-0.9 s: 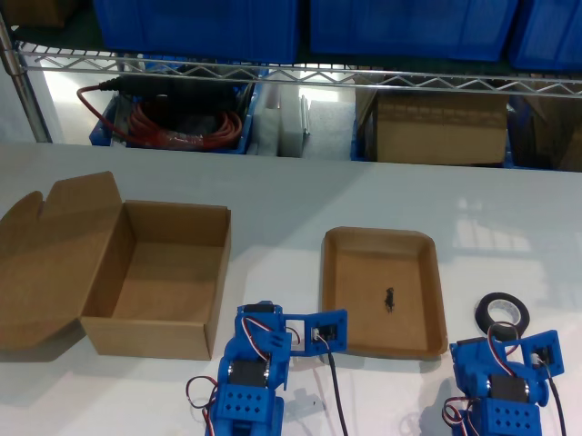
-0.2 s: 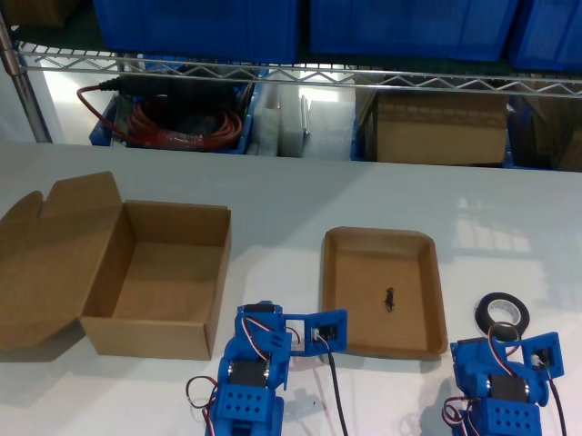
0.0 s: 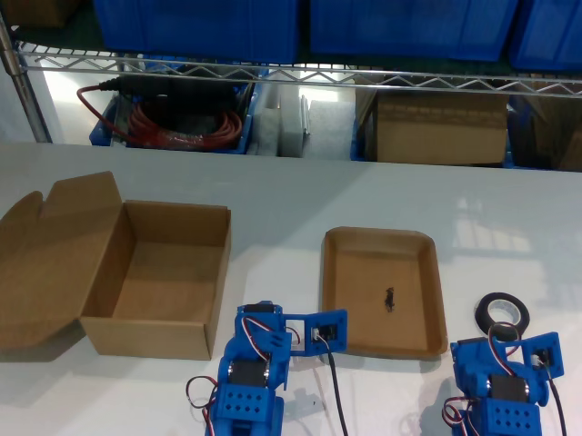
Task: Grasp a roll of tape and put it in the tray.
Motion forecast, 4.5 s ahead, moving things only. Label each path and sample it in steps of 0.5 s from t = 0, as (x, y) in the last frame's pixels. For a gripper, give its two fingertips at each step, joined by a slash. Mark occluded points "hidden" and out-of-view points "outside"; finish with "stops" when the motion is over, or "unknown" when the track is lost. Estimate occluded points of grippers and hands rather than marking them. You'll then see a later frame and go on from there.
black tape roll: (502, 316) (502, 316) (502, 316) (502, 316) (436, 271) (384, 281) (373, 292) (370, 299) stops
right gripper: (476, 354)/(486, 354) (492, 338)/(512, 334) (504, 326)/(527, 321) (509, 319)/(525, 317) (444, 274)/(459, 274) (393, 284)/(407, 284) (433, 291)/(448, 292) (495, 294)/(511, 294) (489, 352)/(498, 352) (487, 355)/(497, 355)

